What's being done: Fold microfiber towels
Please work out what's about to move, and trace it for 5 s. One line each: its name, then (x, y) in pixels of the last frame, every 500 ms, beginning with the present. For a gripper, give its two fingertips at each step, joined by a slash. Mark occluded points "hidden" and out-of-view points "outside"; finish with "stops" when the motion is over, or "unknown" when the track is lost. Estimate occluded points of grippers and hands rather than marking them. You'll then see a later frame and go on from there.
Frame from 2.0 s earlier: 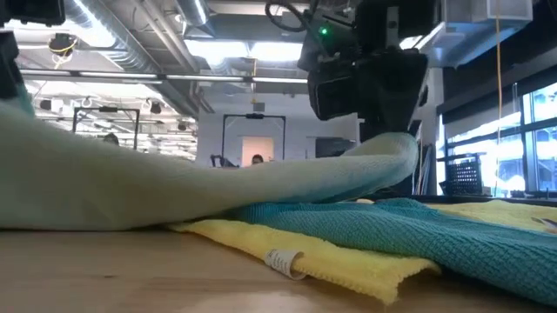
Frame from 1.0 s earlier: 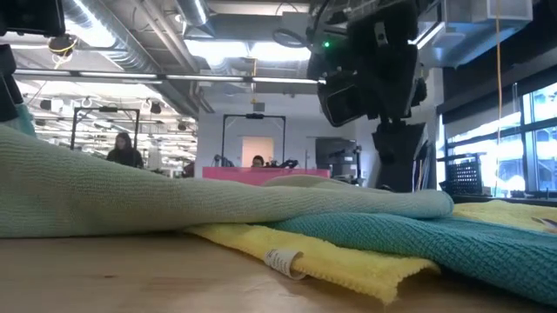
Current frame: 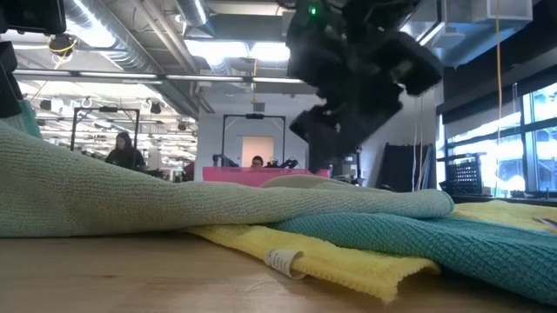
pale green towel: (174, 200) (178, 201) (205, 198) (219, 178) (203, 127) (191, 120) (211, 109) (205, 98) (197, 100) (206, 86) (226, 51)
yellow towel with label: (300, 243) (300, 243) (300, 243) (300, 243) (295, 242) (289, 238) stops
teal towel: (435, 241) (435, 241) (435, 241) (434, 240) (430, 237) (425, 234) stops
robot's left gripper: (10, 114)/(10, 114) (6, 111)/(6, 111) (7, 111)/(7, 111) outside outside (80, 7)/(80, 7) outside outside outside outside outside
robot's right gripper: (339, 157)/(314, 171) (362, 182)/(338, 198) (390, 164)/(377, 186) (403, 125)/(403, 128) (354, 75)/(354, 76) (278, 19)/(278, 20) (293, 21)/(293, 21) (290, 6)/(290, 6) outside outside outside

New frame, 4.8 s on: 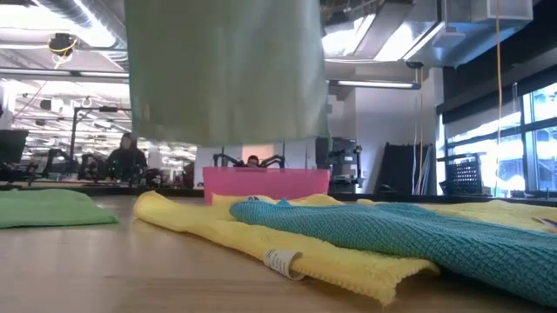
pale green towel: (226, 57) (226, 43) (409, 35) (178, 143) (187, 163) (172, 161) (174, 172) (187, 173) (187, 179) (184, 187) (173, 186)
robot's left gripper: outside outside outside (108, 37)/(108, 37) (81, 112)/(81, 112) (55, 105)/(55, 105) (86, 109)/(86, 109) (107, 103)/(107, 103) (107, 130)/(107, 130) (83, 138)/(83, 138) (37, 134)/(37, 134)
robot's right gripper: outside outside outside (324, 93)/(324, 93) (300, 85)/(300, 86) (327, 95)/(327, 96) (318, 134)/(318, 134) (297, 122)/(298, 122) (302, 127)/(302, 127) (305, 139)/(305, 139) (321, 133)/(321, 134)

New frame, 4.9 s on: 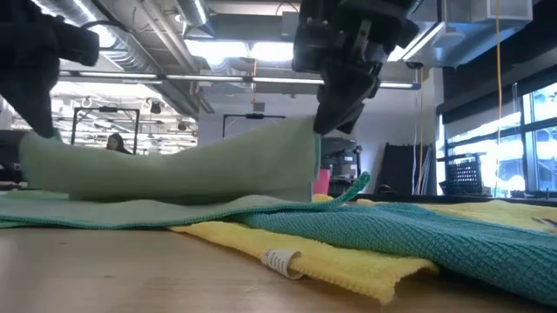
pale green towel: (174, 186) (171, 188) (171, 190) (174, 193) (171, 192) (161, 201) (159, 206) stops
robot's left gripper: (45, 136)/(45, 136) (19, 130)/(19, 130) outside outside outside outside outside (54, 119)/(56, 117) (92, 128)/(92, 123) (115, 142)/(117, 138) (96, 155)/(96, 150)
robot's right gripper: (318, 132)/(318, 133) (336, 152)/(335, 154) (338, 149)/(336, 154) (335, 141)/(333, 148) (347, 141)/(347, 142) (349, 151)/(345, 156) (339, 163)/(337, 172) (312, 161)/(315, 169) (311, 134)/(313, 149) (315, 126)/(317, 143) (319, 121)/(320, 139)

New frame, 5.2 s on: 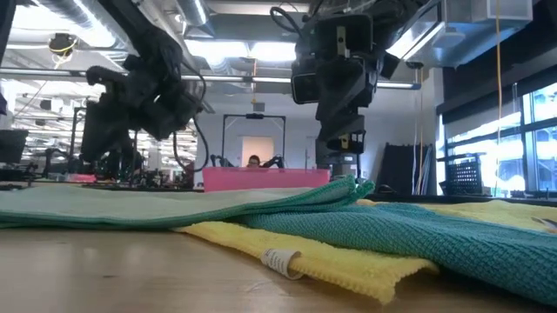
pale green towel: (161, 207) (161, 207) (161, 207) (161, 207) (160, 207) (153, 204) (140, 198) (135, 194) (136, 192) (151, 189) (174, 188)
robot's left gripper: (84, 159)/(82, 154) (73, 171)/(68, 160) (79, 191)/(71, 180) (67, 200)/(56, 189) (56, 198)/(44, 187) (62, 185)/(61, 185) (103, 153)/(103, 153) (112, 139)/(112, 139) (120, 128)/(120, 128) (164, 110)/(164, 110) (208, 111)/(208, 111)
robot's right gripper: (320, 119)/(322, 138) (320, 116)/(323, 136) (317, 115)/(321, 135) (295, 107)/(302, 127) (285, 98)/(293, 120) (280, 95)/(286, 116) (266, 77)/(266, 98) (240, 23)/(237, 40) (265, 38)/(265, 51) (302, 43)/(297, 58) (338, 26)/(329, 42)

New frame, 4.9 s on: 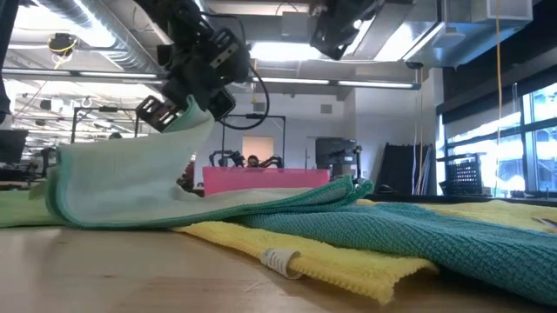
pale green towel: (170, 187) (189, 190) (206, 192) (214, 192) (219, 189) (227, 186) (221, 197) stops
robot's left gripper: (201, 110)/(201, 110) (222, 115)/(222, 115) (237, 141)/(237, 141) (262, 141)/(263, 140) (261, 145)/(271, 130) (283, 120)/(291, 103) (267, 141)/(278, 122) (224, 125)/(232, 107) (196, 64)/(202, 48) (174, 37)/(181, 19) (169, 28)/(176, 9)
robot's right gripper: (337, 30)/(329, 46) (345, 27)/(337, 43) (350, 28)/(342, 45) (346, 29)/(339, 45) (330, 31)/(325, 46) (326, 35)/(322, 50) (319, 30)/(316, 45) (296, 38)/(296, 53) (244, 54)/(246, 69) (185, 75)/(189, 97) (175, 144)/(172, 158)

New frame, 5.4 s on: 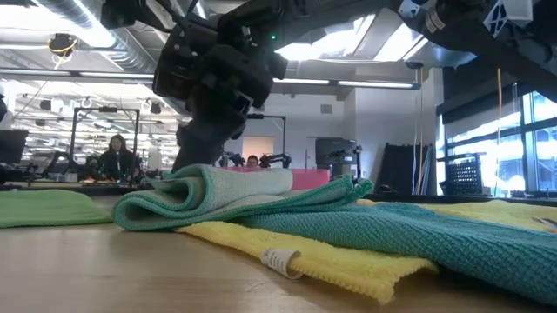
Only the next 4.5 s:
pale green towel: (221, 198) (221, 198) (231, 198) (240, 198) (246, 199) (251, 200) stops
yellow towel with label: (285, 239) (285, 239) (303, 243) (320, 246) stops
teal towel: (425, 236) (425, 236) (431, 236) (438, 237) stops
robot's right gripper: (181, 165)/(173, 181) (185, 178)/(178, 189) (200, 198)/(193, 207) (206, 180)/(205, 183) (226, 163)/(225, 165) (288, 155)/(287, 156) (318, 149)/(311, 166) (348, 133)/(346, 160) (282, 141)/(285, 157) (274, 154)/(284, 169)

